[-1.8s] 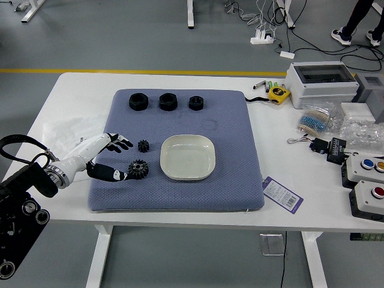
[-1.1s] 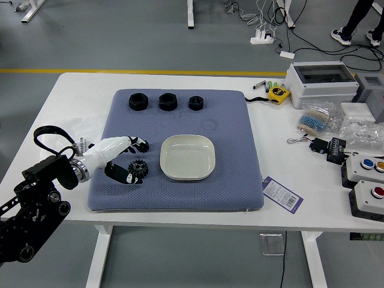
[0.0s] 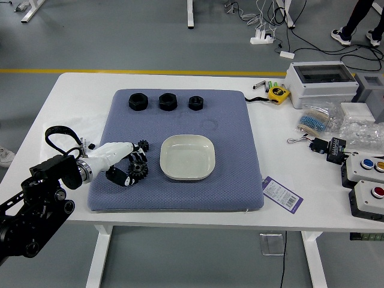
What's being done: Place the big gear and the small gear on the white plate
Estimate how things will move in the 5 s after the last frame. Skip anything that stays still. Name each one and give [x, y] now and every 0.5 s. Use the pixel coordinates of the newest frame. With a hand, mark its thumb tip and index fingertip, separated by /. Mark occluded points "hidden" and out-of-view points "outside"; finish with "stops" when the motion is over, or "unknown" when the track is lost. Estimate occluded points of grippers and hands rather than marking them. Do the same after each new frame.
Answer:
big black gear: [139, 169] [141, 170] [149, 153] [170, 139] [194, 150] [193, 155] [192, 159] stops
white and black robot hand: [136, 181]/[146, 161] [139, 181]/[148, 161] [147, 164]/[156, 144] [169, 150]/[178, 128] [191, 160]/[202, 140] [184, 156]/[193, 128] [171, 154]/[180, 121] [147, 157]/[161, 129] [142, 153]/[154, 133] [140, 151]/[149, 137] [143, 152]/[152, 139]

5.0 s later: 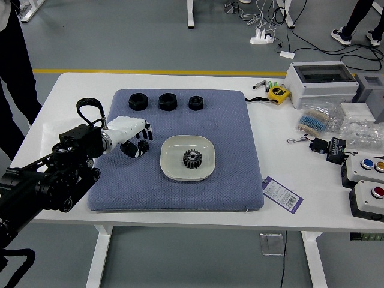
small black gear: [143, 146] [143, 147] [144, 143] [161, 137] [180, 145] [187, 153] [189, 155] stops
white and black robot hand: [143, 152]/[152, 139] [142, 155]/[151, 143] [143, 151]/[152, 138] [160, 145]/[170, 131] [178, 153]/[190, 139] [184, 160]/[197, 147] [185, 163]/[199, 147] [189, 160]/[202, 140] [180, 136]/[184, 110] [131, 95]/[124, 73] [68, 98]/[49, 77]

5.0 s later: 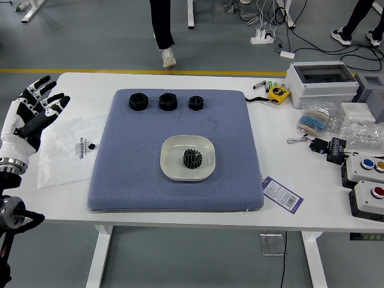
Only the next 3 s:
white and black robot hand: [68, 98]/[49, 77] [42, 113]/[35, 109] [26, 104]/[43, 103] [34, 108]/[58, 110] [37, 109]/[64, 112] [44, 110]/[69, 115] [44, 110]/[69, 115]

